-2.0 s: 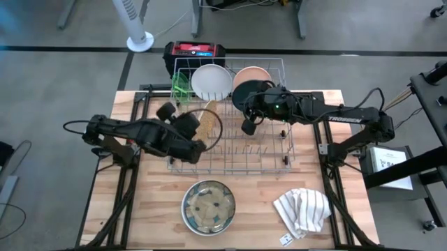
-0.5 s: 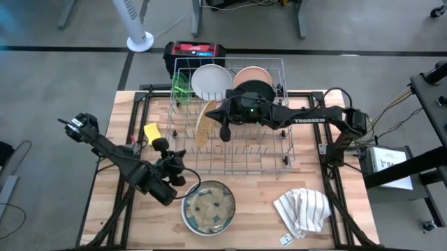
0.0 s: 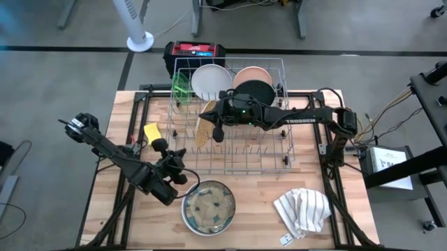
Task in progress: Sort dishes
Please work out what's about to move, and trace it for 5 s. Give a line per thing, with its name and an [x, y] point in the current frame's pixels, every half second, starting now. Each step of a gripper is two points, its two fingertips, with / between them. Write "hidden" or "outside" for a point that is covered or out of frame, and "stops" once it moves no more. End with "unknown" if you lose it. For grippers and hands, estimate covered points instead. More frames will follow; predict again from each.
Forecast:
yellow patterned plate with white back: [205, 123] [205, 123] [205, 123] [205, 123] [205, 122] [205, 122] [207, 122] [211, 123] stops
robot's left gripper: [186, 149]/[186, 149] [185, 149]/[185, 149] [184, 151]/[184, 151] [185, 151]/[185, 151] [185, 151]/[185, 151] [184, 154]/[184, 154] [183, 157]/[183, 157] stops
robot's right gripper: [199, 116]/[199, 116] [199, 116]/[199, 116] [200, 111]/[200, 111] [198, 118]/[198, 118] [198, 118]/[198, 118] [199, 115]/[199, 115] [202, 110]/[202, 110] [211, 109]/[211, 109] [225, 119]/[224, 112] [224, 116]/[223, 109] [222, 114]/[221, 113]

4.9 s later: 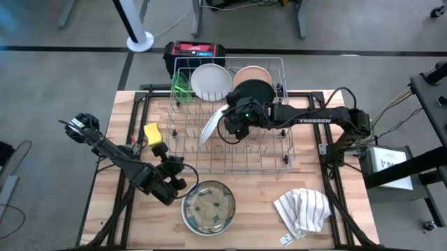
yellow patterned plate with white back: [214, 124] [212, 123] [212, 121] [211, 124] [209, 133] [209, 141] [209, 140] stops
robot's right gripper: [222, 114]/[222, 112] [220, 112]/[220, 112] [219, 110]/[219, 110] [217, 114]/[217, 114] [214, 124]/[214, 124] [213, 132]/[213, 132] [214, 133]/[213, 132] [215, 134]/[212, 132] [211, 131]/[208, 128] [213, 117]/[212, 115] [227, 126]/[227, 126]

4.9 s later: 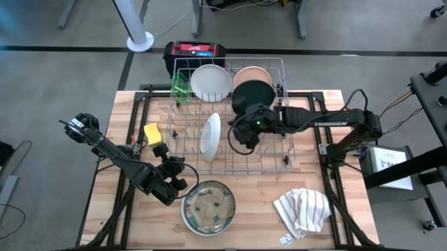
robot's left gripper: [184, 159]/[184, 159] [184, 159]/[184, 159] [184, 159]/[184, 159] [185, 160]/[185, 160] [185, 161]/[185, 161] [188, 171]/[188, 171] [185, 190]/[185, 190] [179, 212]/[179, 212] [180, 215]/[180, 215] [185, 215]/[185, 215] [188, 215]/[188, 215]
robot's right gripper: [228, 123]/[228, 123] [220, 129]/[220, 129] [212, 126]/[212, 126] [206, 126]/[206, 126] [215, 120]/[215, 120] [236, 127]/[236, 127] [249, 157]/[249, 157] [254, 179]/[254, 179] [258, 196]/[258, 196] [246, 207]/[246, 207] [236, 206]/[239, 203]

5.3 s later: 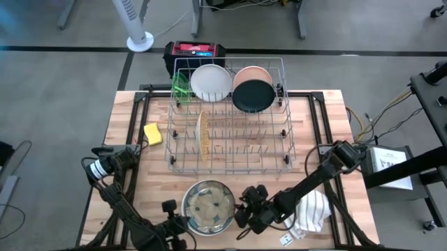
beige and teal plate with brown back: [210, 206] [210, 206] [210, 206] [209, 207] [208, 207] [208, 209] [209, 212] [208, 214] [209, 215] [211, 218] [217, 201]
robot's left gripper: [190, 217]/[190, 217] [191, 218]/[191, 218] [192, 216]/[192, 216] [193, 215]/[193, 215] [193, 214]/[193, 214] [194, 214]/[194, 214] [196, 219]/[196, 219] [195, 220]/[195, 220] [184, 232]/[184, 232] [179, 239]/[179, 239] [171, 245]/[171, 245]
robot's right gripper: [234, 205]/[239, 199] [230, 201]/[236, 195] [230, 200]/[236, 193] [226, 200]/[232, 193] [224, 198]/[228, 193] [224, 193]/[225, 193] [224, 195]/[224, 195] [221, 196]/[221, 196] [218, 199]/[218, 199] [219, 207]/[219, 207] [230, 212]/[230, 212]

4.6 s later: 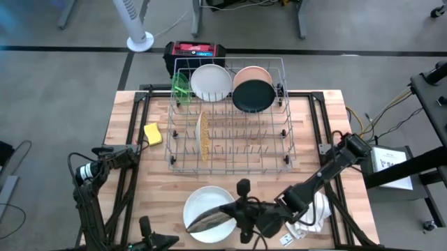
beige and teal plate with brown back: [211, 219] [219, 196] [227, 173] [231, 152] [229, 139] [229, 138] [227, 137] [225, 137] [223, 137] stops
robot's left gripper: [179, 239]/[179, 239] [167, 248]/[167, 248] [163, 246]/[163, 246] [162, 243]/[162, 243] [162, 243]/[162, 243] [165, 240]/[165, 240] stops
robot's right gripper: [220, 208]/[220, 208] [234, 209]/[234, 208] [243, 171]/[243, 171] [239, 138]/[239, 138] [241, 140]/[241, 140] [237, 140]/[237, 140] [231, 135]/[231, 135] [227, 135]/[227, 135] [224, 137]/[224, 137] stops

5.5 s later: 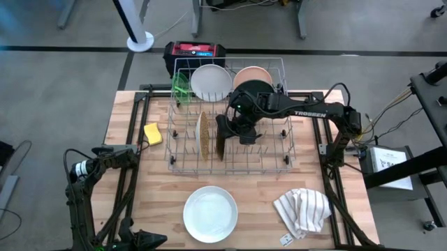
robot's right gripper: [222, 139]/[221, 139] [219, 138]/[217, 137] [219, 138]/[215, 136] [219, 138]/[215, 135] [219, 137]/[216, 136] [219, 137]/[216, 136] [218, 137]/[214, 135] [220, 136]/[214, 133] [224, 134]/[218, 130] [232, 131]/[226, 126] [238, 138]/[231, 132]

